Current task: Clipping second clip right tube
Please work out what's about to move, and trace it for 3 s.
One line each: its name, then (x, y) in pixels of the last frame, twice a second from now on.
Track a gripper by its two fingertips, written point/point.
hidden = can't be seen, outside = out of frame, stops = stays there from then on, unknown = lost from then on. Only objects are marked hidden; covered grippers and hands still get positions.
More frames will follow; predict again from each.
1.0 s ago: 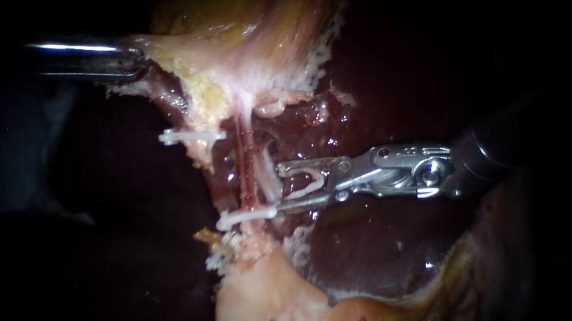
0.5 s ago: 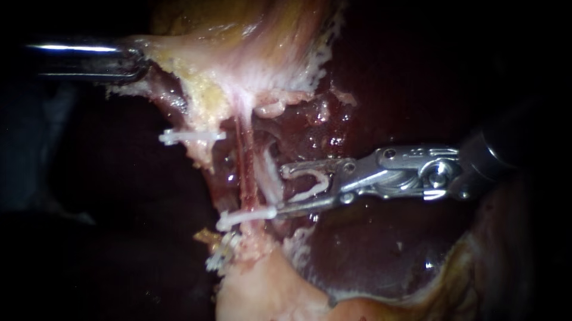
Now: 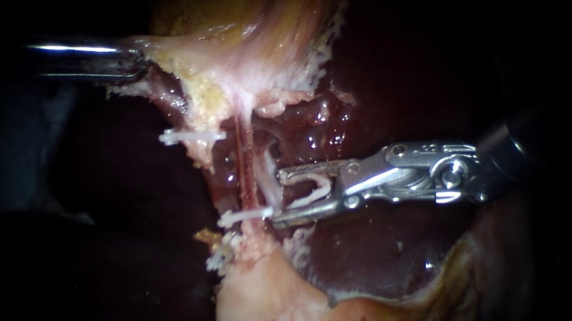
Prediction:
white surgical clip: (306, 190) (292, 189) (267, 197) (245, 207) (231, 214) (220, 238) (219, 240)
thin red tube: (248, 173) (248, 173) (246, 173) (244, 173) (239, 175) (230, 185) (230, 185)
closed white surgical clip: (247, 216) (246, 218) (245, 219) (242, 222) (239, 226) (225, 248) (225, 248)
right gripper: (279, 176)/(270, 221) (265, 174)/(256, 218) (241, 183)/(230, 229) (217, 193)/(209, 237) (203, 202)/(196, 243) (187, 223)/(181, 269) (183, 231)/(181, 263)

